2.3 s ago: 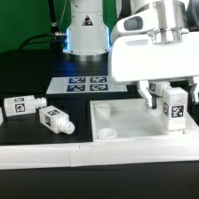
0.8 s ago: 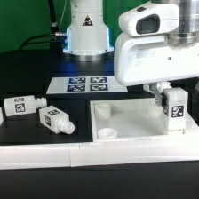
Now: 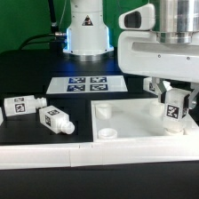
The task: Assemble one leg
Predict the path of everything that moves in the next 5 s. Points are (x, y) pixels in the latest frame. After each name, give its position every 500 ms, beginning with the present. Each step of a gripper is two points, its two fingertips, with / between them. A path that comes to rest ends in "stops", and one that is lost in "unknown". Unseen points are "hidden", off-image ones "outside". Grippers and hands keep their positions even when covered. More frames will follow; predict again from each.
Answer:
gripper: (169, 103)/(186, 106) (170, 102)/(180, 107) (166, 101)/(197, 106) (161, 104)/outside (164, 107)/(192, 104) (169, 105)/(187, 106) (178, 104)/(189, 110) (180, 104)/(192, 111) (157, 109)/(196, 111) (156, 111)/(196, 108) (168, 110)/(186, 110)

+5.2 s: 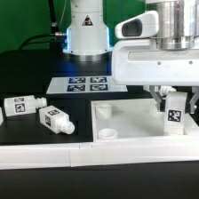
gripper: (167, 110)/(185, 111) (170, 107)/(181, 112) (174, 106)/(178, 112) (165, 105)/(197, 112) (155, 110)/(196, 111) (163, 111)/(192, 110) (168, 110)/(186, 112) (172, 109)/(182, 114) (178, 108)/(179, 114) (179, 110)/(178, 116) (180, 99)/(180, 110)

